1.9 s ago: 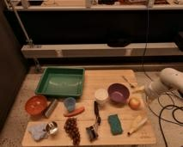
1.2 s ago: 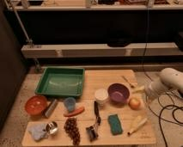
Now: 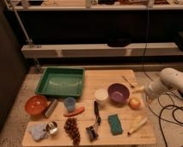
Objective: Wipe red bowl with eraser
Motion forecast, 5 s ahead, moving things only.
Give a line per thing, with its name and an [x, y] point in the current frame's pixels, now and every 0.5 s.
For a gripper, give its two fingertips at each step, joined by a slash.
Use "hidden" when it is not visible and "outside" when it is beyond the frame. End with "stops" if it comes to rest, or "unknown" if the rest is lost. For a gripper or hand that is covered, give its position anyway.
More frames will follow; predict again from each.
robot's right gripper: [144, 104]/[132, 92] [142, 97]/[129, 87] [140, 83]/[124, 74] [121, 75]/[103, 69] [110, 78]/[91, 74] [110, 78]/[91, 74] [102, 79]/[84, 76] [82, 79]/[63, 79] [76, 80]/[57, 80] [75, 82]/[56, 82] [60, 95]/[42, 94]

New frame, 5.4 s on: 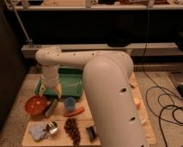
robot's right gripper: [58, 97]/[40, 96] [61, 99]/[43, 97] [59, 98]/[41, 97] [60, 100]/[43, 98] [63, 100]/[46, 98] [62, 101]/[46, 98] [61, 101]/[45, 98] [61, 101]/[44, 99] [62, 102]/[45, 100] [61, 103]/[45, 101] [62, 104]/[46, 103]

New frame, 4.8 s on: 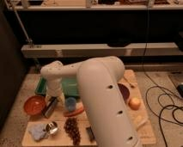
grey rectangular eraser: [51, 108] [51, 108] [51, 108] [51, 109] [53, 110] [52, 105] [49, 98] [42, 89] [40, 87] [37, 89] [35, 92]
robot's right gripper: [62, 104]/[46, 102] [62, 105]/[46, 103] [62, 105]/[47, 103] [60, 105]/[49, 104] [54, 105]/[53, 105] [53, 102]/[52, 102] [50, 93]/[48, 93] [41, 82]/[40, 82] [41, 82]/[39, 81] [36, 84]/[35, 84] [34, 85]/[33, 85]

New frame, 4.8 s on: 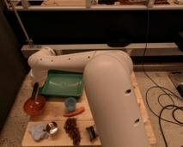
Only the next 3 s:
grey rectangular eraser: [35, 92] [35, 92] [34, 98] [33, 101] [33, 103] [36, 102] [38, 100]
robot's right gripper: [35, 85]/[33, 85] [34, 85]/[33, 85] [32, 91]/[31, 91] [32, 91]/[30, 91] [31, 96]/[30, 96] [34, 95]/[33, 95] [36, 93]/[35, 93]

